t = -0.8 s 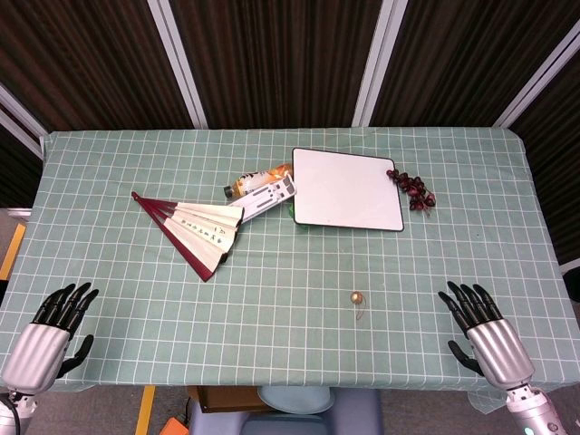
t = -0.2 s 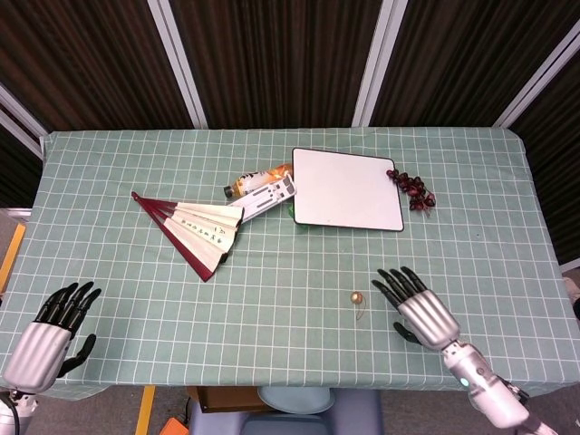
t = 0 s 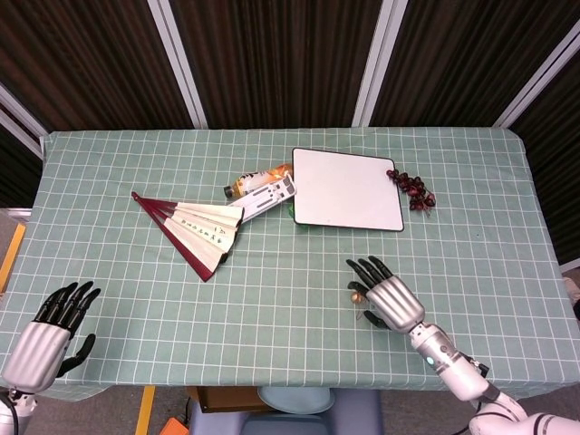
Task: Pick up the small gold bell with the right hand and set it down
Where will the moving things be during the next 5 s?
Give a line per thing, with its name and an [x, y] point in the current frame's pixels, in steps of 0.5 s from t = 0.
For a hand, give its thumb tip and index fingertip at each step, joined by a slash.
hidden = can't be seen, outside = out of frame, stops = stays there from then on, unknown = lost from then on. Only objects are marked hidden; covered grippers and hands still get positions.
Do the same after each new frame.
small gold bell: [357, 298] [357, 298] [356, 298] [356, 298] [356, 298] [357, 293] [355, 294] [346, 299] [337, 301] stops
right robot hand: [365, 312]/[349, 287] [358, 301]/[353, 291] [359, 298]/[355, 293] [358, 298]/[355, 294] [358, 298]/[355, 294] [361, 293]/[359, 288] [359, 294]/[357, 289] [350, 299]/[347, 294] [340, 301]/[337, 296] [339, 300]/[329, 288] [368, 306]/[351, 273]

